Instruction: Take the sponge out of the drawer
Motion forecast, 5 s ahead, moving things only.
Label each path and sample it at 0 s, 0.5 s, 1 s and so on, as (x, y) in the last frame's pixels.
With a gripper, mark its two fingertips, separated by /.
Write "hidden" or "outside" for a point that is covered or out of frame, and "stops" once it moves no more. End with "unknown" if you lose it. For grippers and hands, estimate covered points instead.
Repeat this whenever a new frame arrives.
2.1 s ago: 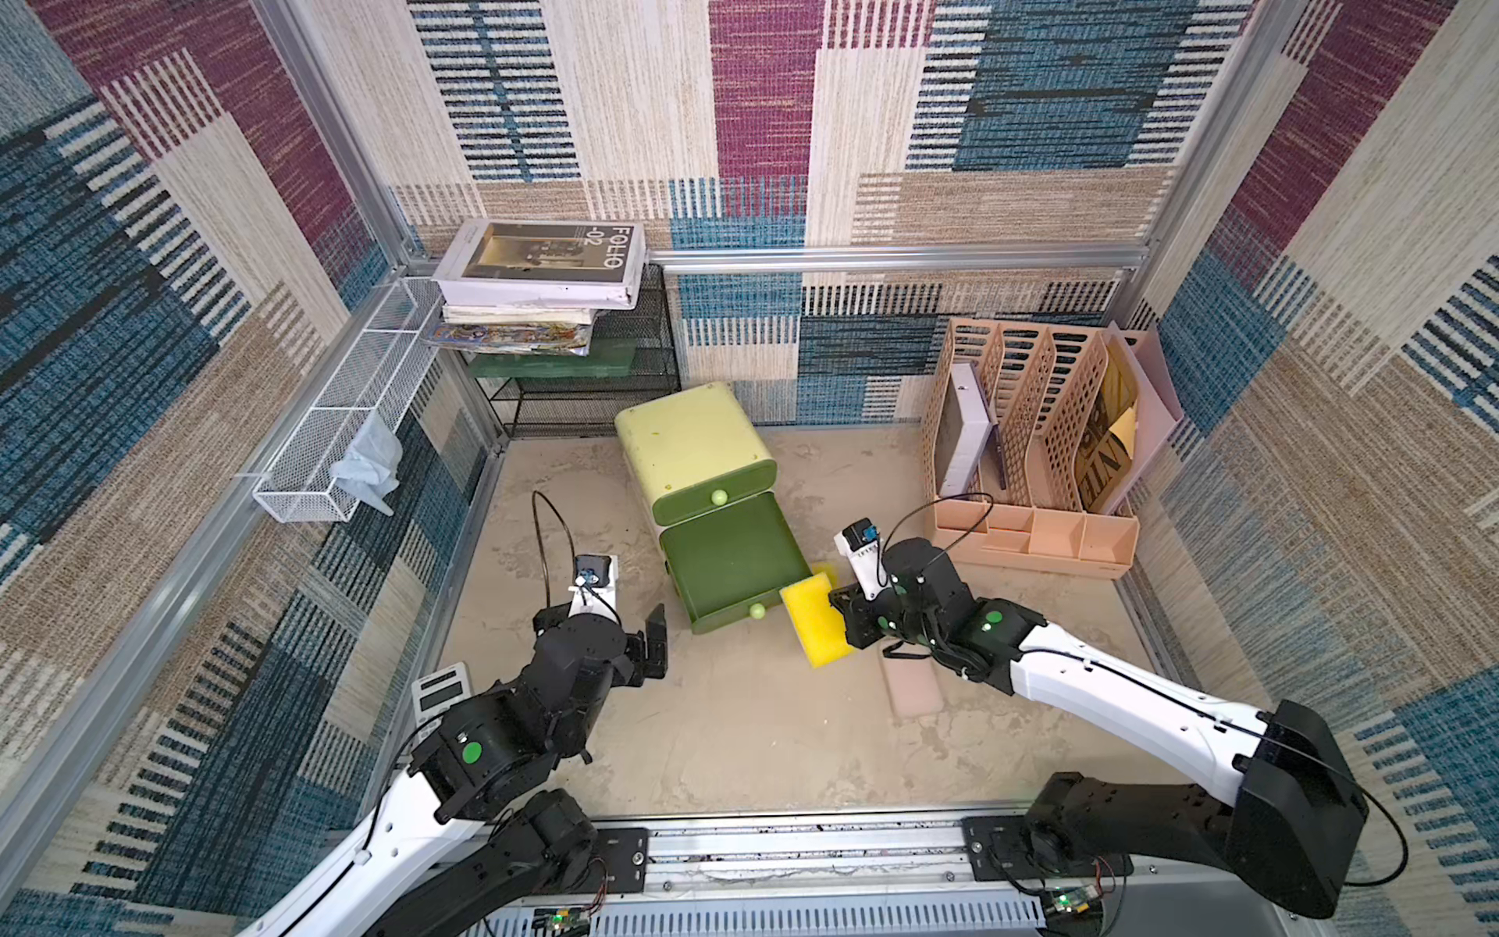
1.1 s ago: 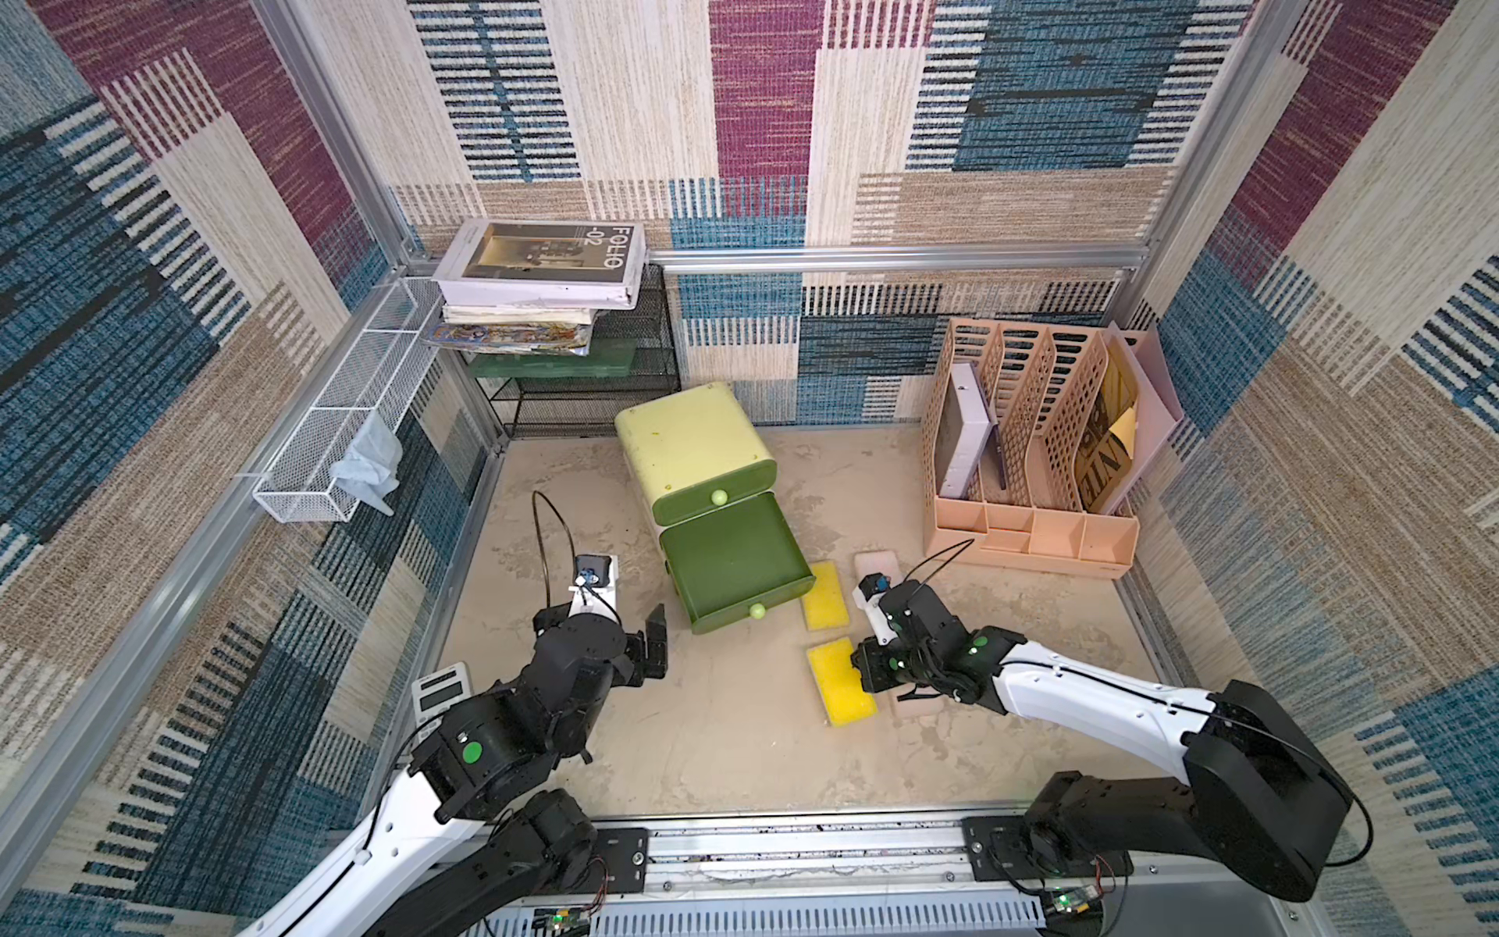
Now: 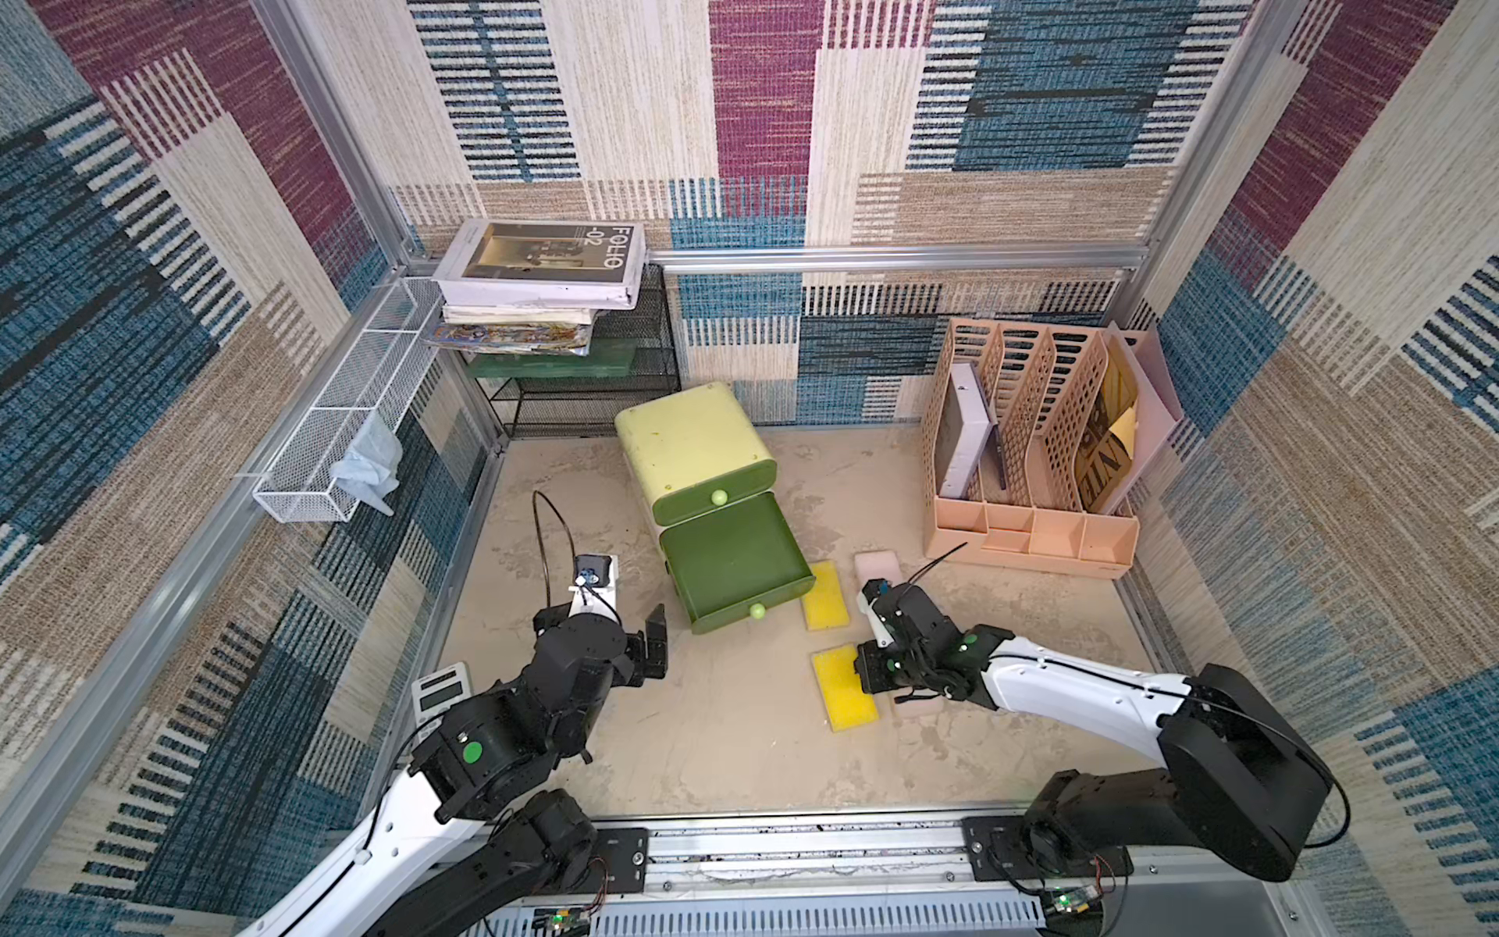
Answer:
green middle drawer: (735, 562) (735, 562) (735, 562) (735, 562) (735, 562) (733, 556) (727, 541) (719, 527) (712, 514) (707, 502) (703, 494)
robot's right gripper: (855, 667)/(859, 666) (855, 671)/(859, 671) (850, 668)/(865, 667) (828, 629)/(855, 626) (805, 599)/(835, 595) (792, 581)/(822, 579) (772, 565)/(801, 562) (753, 549)/(777, 547) (740, 539)/(753, 539) (731, 528)/(737, 529) (727, 524)/(730, 524)

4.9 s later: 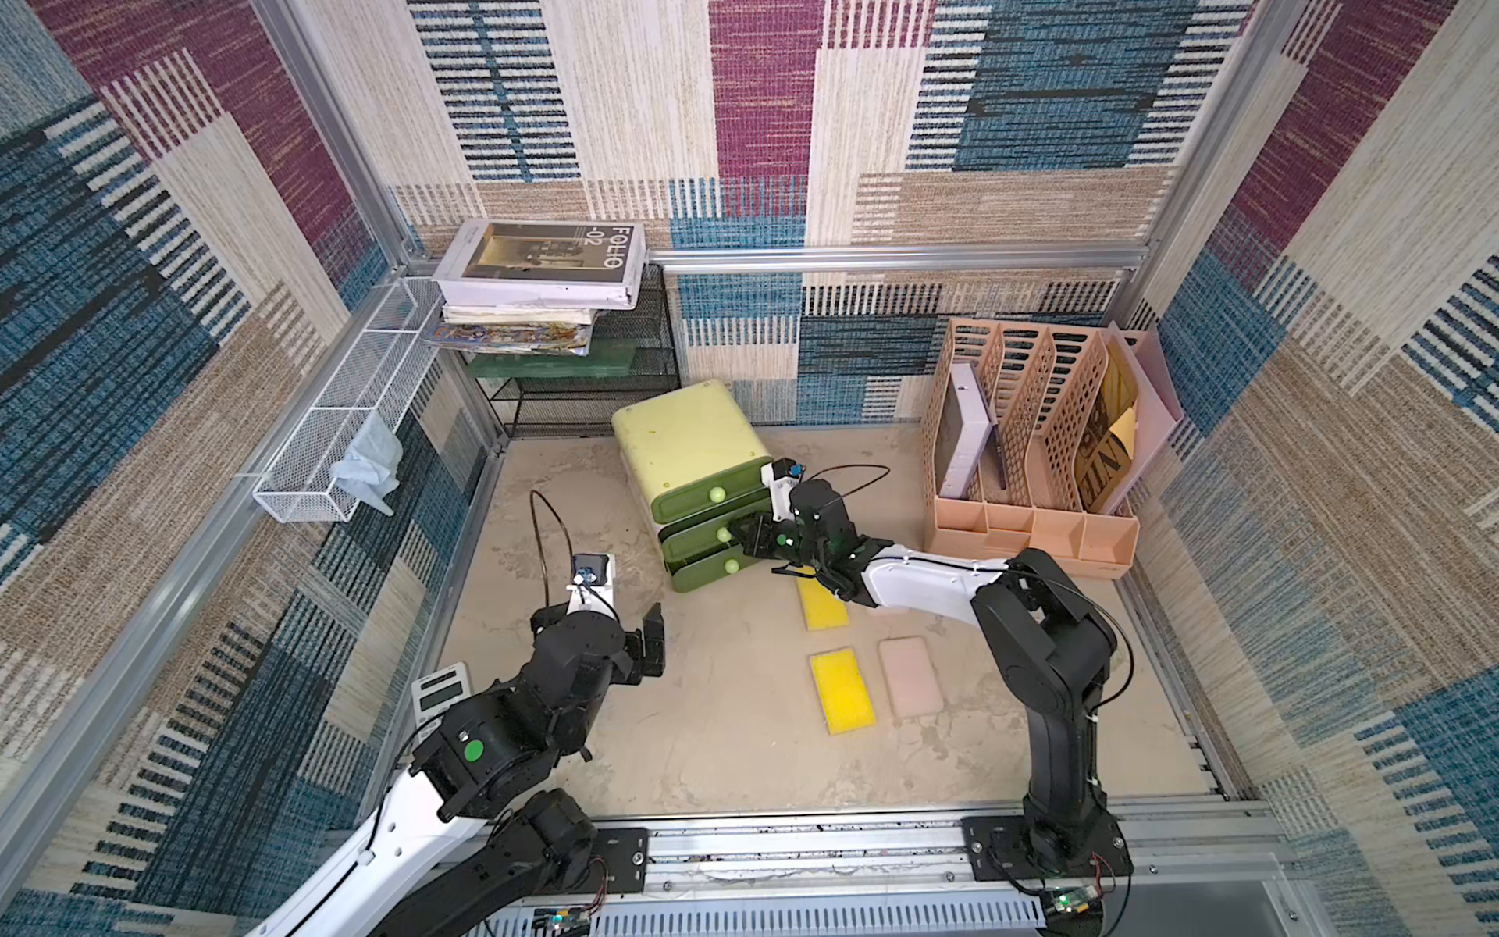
robot's right gripper: (728, 525)/(731, 526) (723, 519)/(727, 520) (726, 515)/(736, 517) (743, 548)/(768, 547) (736, 574)/(761, 572) (728, 571)/(748, 572) (726, 569)/(743, 571) (719, 558)/(728, 560) (707, 548)/(711, 549) (708, 556)/(710, 556) (706, 553)/(721, 558)

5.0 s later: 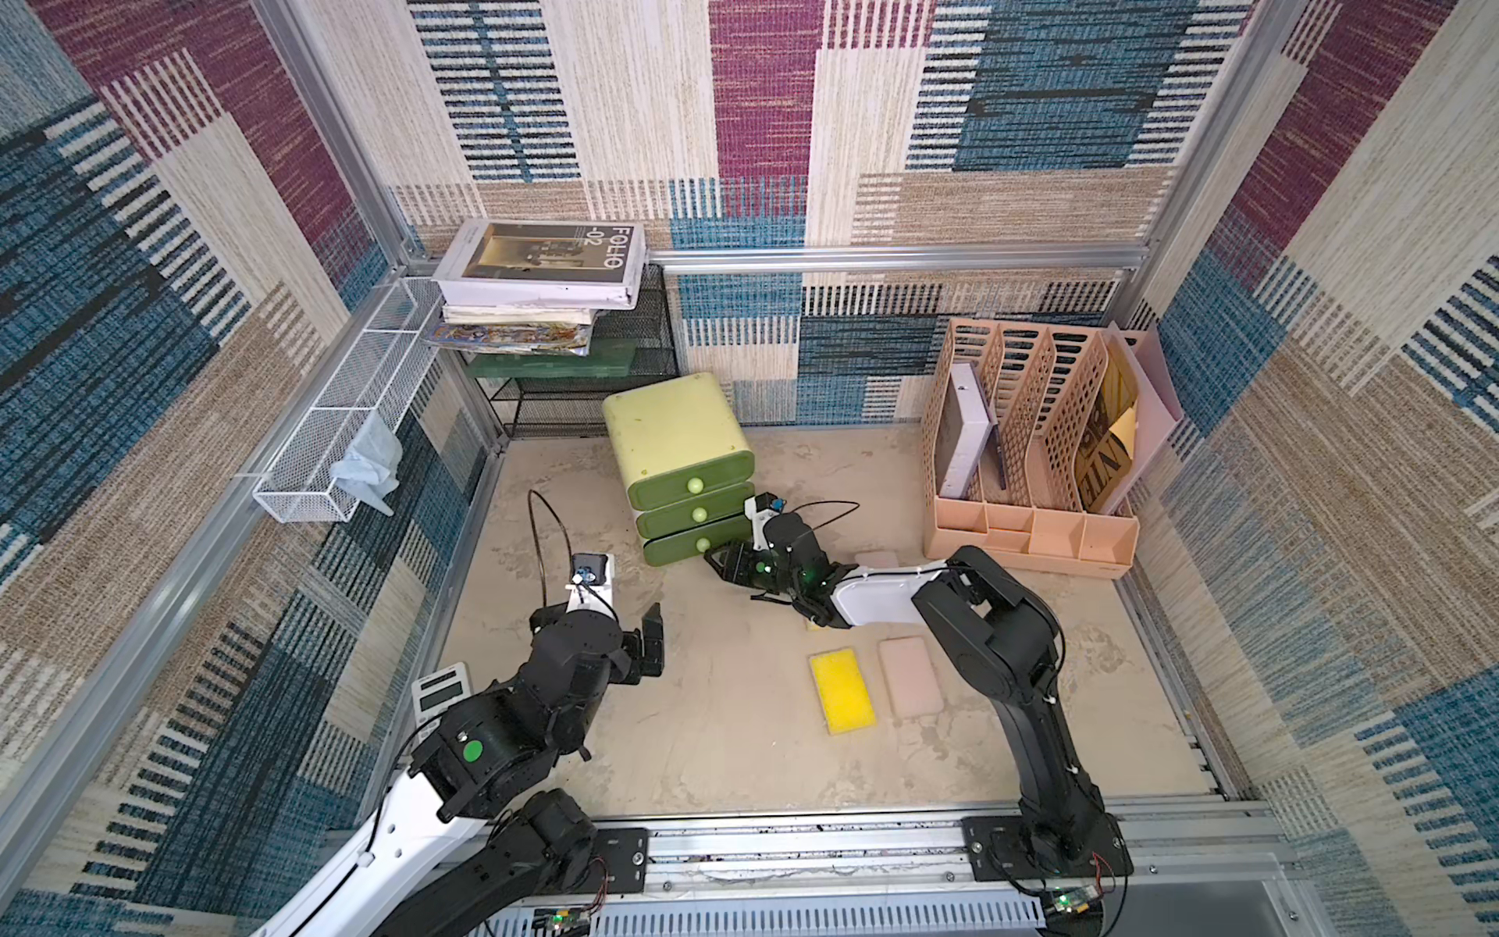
green bottom drawer: (689, 508) (689, 508) (689, 508) (688, 508) (687, 506) (686, 504) (686, 504) (686, 504) (689, 512) (691, 528) (680, 548)
robot's right gripper: (706, 553)/(721, 558) (701, 551)/(715, 559) (704, 547)/(715, 558) (701, 541)/(709, 552) (699, 539)/(707, 550) (697, 541)/(705, 553) (699, 539)/(706, 551) (698, 537)/(704, 547) (702, 543)/(706, 551) (709, 562)/(714, 569) (690, 580)/(696, 587)

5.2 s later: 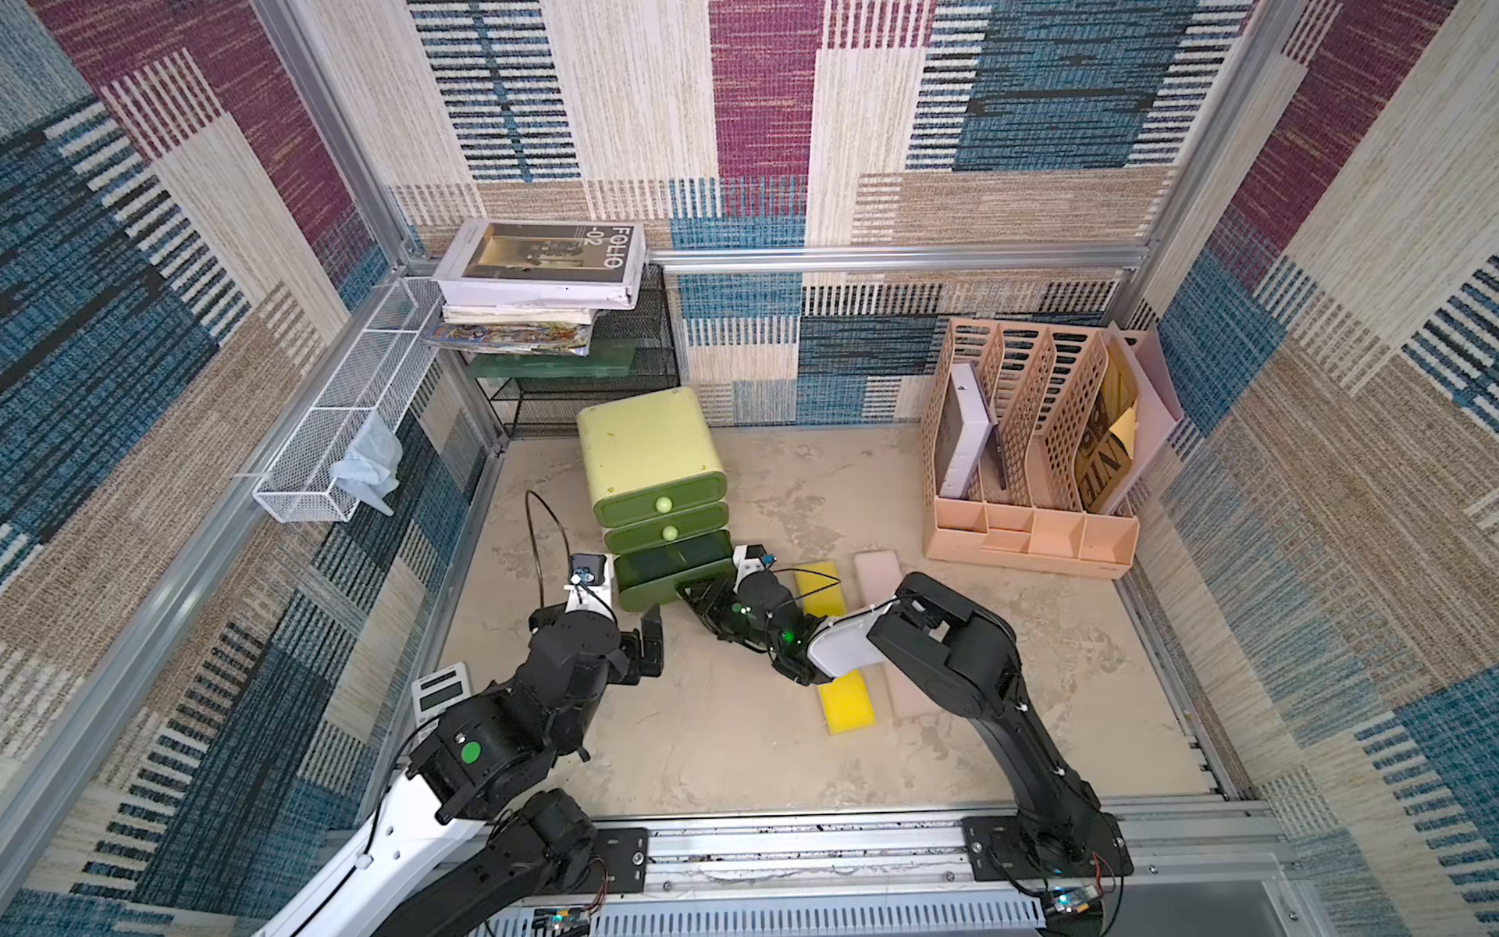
light green drawer cabinet: (656, 478) (642, 482) (629, 486) (617, 490) stops
green middle drawer: (660, 494) (648, 499) (635, 504) (624, 509) stops
green bottom drawer: (672, 558) (666, 568) (660, 578) (655, 588) (651, 597) stops
dark green scouring sponge: (696, 548) (690, 558) (684, 568) (678, 578) (675, 588) (675, 588) (675, 588) (675, 588) hidden hidden (682, 599)
robot's left gripper: (580, 603)/(657, 609) (580, 603)/(656, 609) (580, 603)/(656, 608) (580, 603)/(656, 608) (579, 603)/(655, 608) (583, 603)/(659, 607) (612, 615)/(681, 611) (631, 619)/(690, 605) (653, 611)/(698, 595) (660, 610)/(700, 594) (666, 615)/(701, 600)
robot's right gripper: (679, 587)/(685, 594) (657, 598)/(663, 605) (661, 615)/(667, 622) (666, 631)/(672, 637) (664, 646)/(675, 657) (682, 636)/(699, 649) (748, 582)/(781, 587) (820, 567)/(862, 564) (853, 574)/(894, 572) stops

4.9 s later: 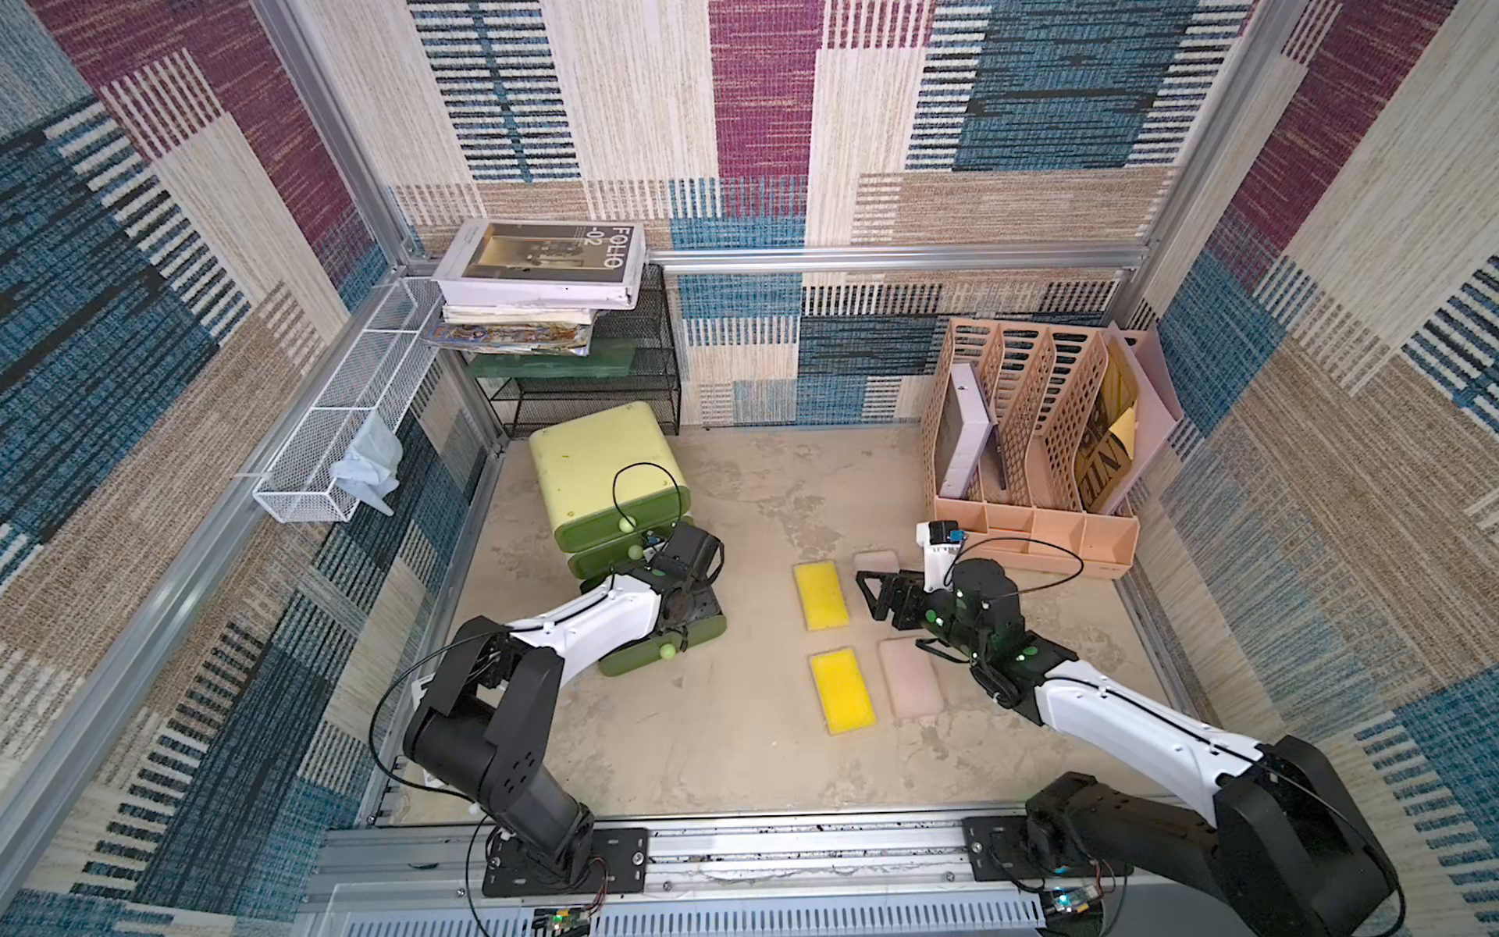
dark green scouring sponge: (682, 597) (682, 600) (683, 598) (683, 595) (684, 586) (714, 581) (741, 587) (754, 598) stops
robot's left gripper: (664, 614)/(702, 599) (677, 612)/(689, 607) (679, 605)/(681, 604) (673, 598)/(675, 597) (670, 589)/(672, 588) (696, 580)/(699, 578) (741, 586)/(743, 586) (752, 598)/(755, 597) (752, 599)/(754, 598) (745, 600)/(757, 595) (735, 583)/(757, 575)

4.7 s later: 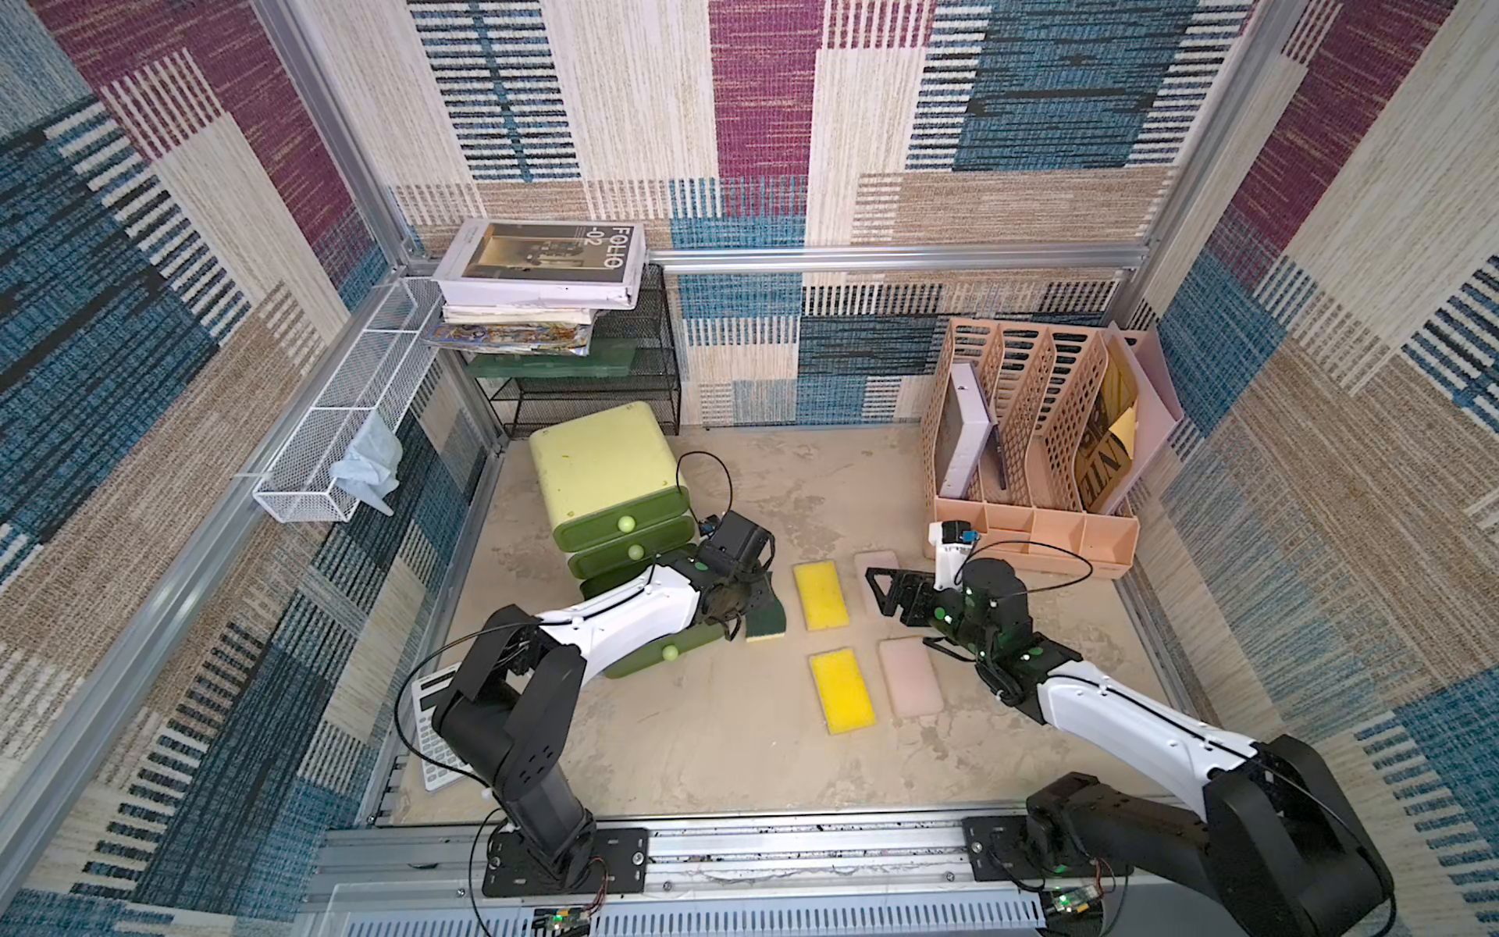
robot's left gripper: (743, 597)/(758, 591) (716, 578)/(747, 566) (636, 583)/(702, 564) (596, 587)/(669, 592) (569, 601)/(644, 611) stops
robot's right gripper: (868, 571)/(907, 575) (864, 573)/(902, 575) (821, 574)/(857, 566) (733, 597)/(767, 575) (662, 621)/(695, 597) (639, 627)/(672, 604) (637, 650)/(669, 626) (638, 651)/(672, 627) (629, 632)/(665, 612) (622, 629)/(656, 611) (619, 623)/(649, 606)

